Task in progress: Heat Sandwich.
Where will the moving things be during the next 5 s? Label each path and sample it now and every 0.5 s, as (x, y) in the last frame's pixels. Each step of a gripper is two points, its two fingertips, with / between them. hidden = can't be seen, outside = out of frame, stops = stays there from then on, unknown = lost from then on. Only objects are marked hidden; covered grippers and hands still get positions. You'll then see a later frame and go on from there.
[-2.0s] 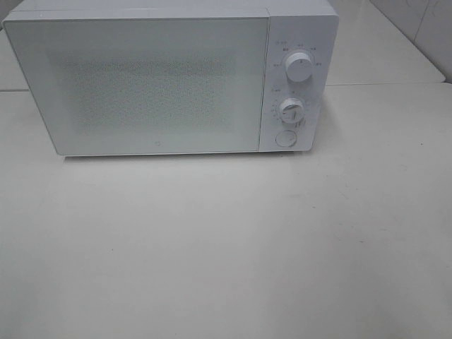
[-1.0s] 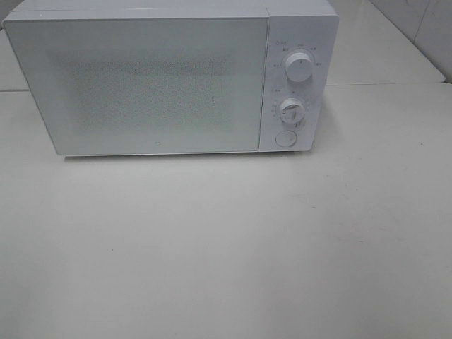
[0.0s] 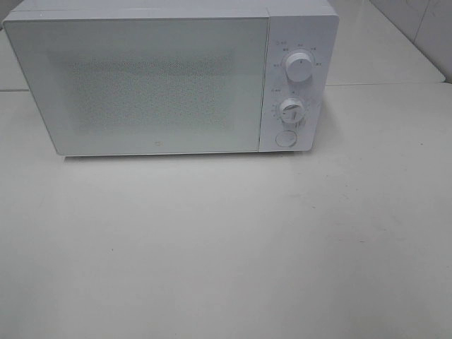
black robot gripper: outside outside outside (438, 47)/(448, 48) (408, 72)/(421, 74) (360, 114)/(376, 117) (323, 148)/(338, 151) (304, 154)/(319, 157) (317, 141)/(329, 143) (324, 137)/(327, 147) (322, 149)/(325, 159)

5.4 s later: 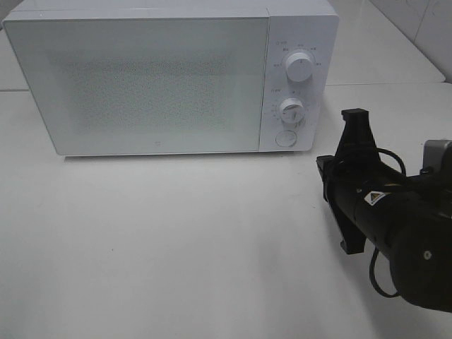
white microwave door: (144, 86) (144, 86) (144, 86) (144, 86) (144, 86) (144, 86) (143, 95) (109, 141) (84, 159) (73, 166) (73, 166)
black robot gripper: (321, 159)/(324, 169) (289, 155)/(293, 162) (287, 142)/(289, 148) (285, 136)/(287, 142) (283, 135)/(285, 142) (283, 135)/(285, 141) (282, 133)/(285, 140) (282, 133)/(285, 140) (283, 134)/(285, 140) (289, 141)/(291, 148) (297, 146)/(299, 154)

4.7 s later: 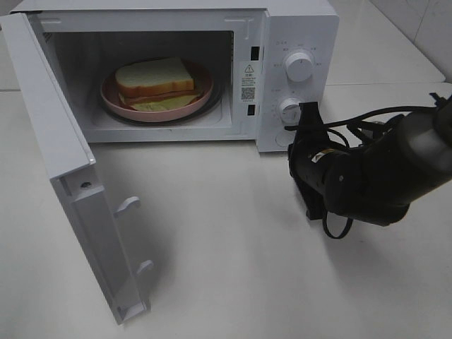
black robot gripper: (292, 146)/(295, 153) (291, 153)/(293, 160) (273, 158)/(271, 168) (263, 165)/(260, 181) (275, 195)/(282, 213) (321, 183)/(324, 198) (330, 190)/(331, 202) (320, 185)/(318, 196) (307, 177)/(303, 188) (262, 161)/(258, 171) (224, 143)/(221, 153)

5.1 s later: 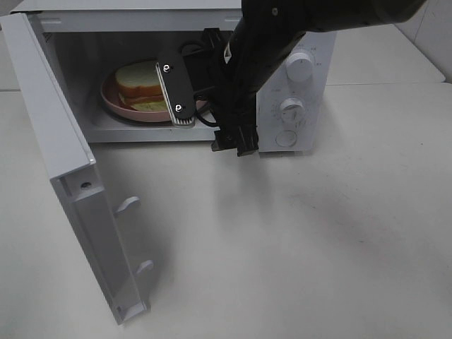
pink plate with sandwich: (157, 90) (157, 90) (157, 90) (157, 90) (157, 90) (160, 92) (164, 94) (168, 100) (170, 109) (170, 119) (182, 132)
black robot gripper: (217, 139)/(214, 150) (195, 131)/(194, 144) (173, 123)/(174, 139) (163, 116)/(166, 136) (164, 118)/(167, 132) (168, 118)/(170, 128) (172, 119)/(174, 127) (182, 123)/(183, 130) (194, 131)/(195, 138) (205, 141)/(206, 148) (225, 153)/(227, 161)

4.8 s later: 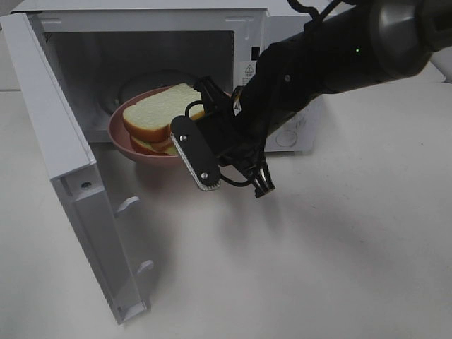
pink plate with sandwich: (172, 125) (203, 139) (231, 148) (258, 158) (291, 169) (326, 165) (369, 152) (413, 153) (446, 161) (451, 176) (451, 192)
black robot gripper: (213, 147)/(214, 155) (247, 161)/(248, 170) (277, 172)/(277, 182) (306, 187)/(304, 198) (337, 208)/(337, 219) (369, 209)/(372, 220) (408, 191)/(408, 203) (434, 189)/(433, 199) (445, 189)/(445, 199) (437, 191)/(436, 201) (431, 204)/(428, 213)

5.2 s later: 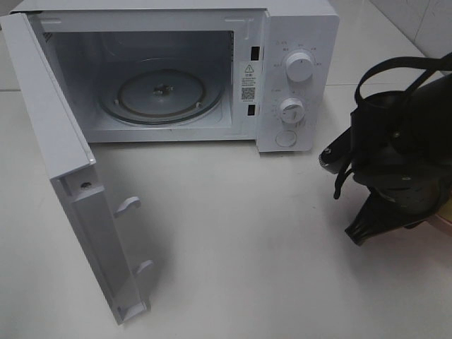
pink plate with sandwich: (451, 199) (451, 216) (451, 227) stops
black robot gripper: (429, 210)/(424, 219) (423, 227)/(418, 236) (420, 238)/(414, 247) (422, 234)/(406, 250) (425, 223)/(387, 251) (423, 207)/(375, 242) (424, 184)/(388, 209) (443, 178)/(415, 201) outside outside outside

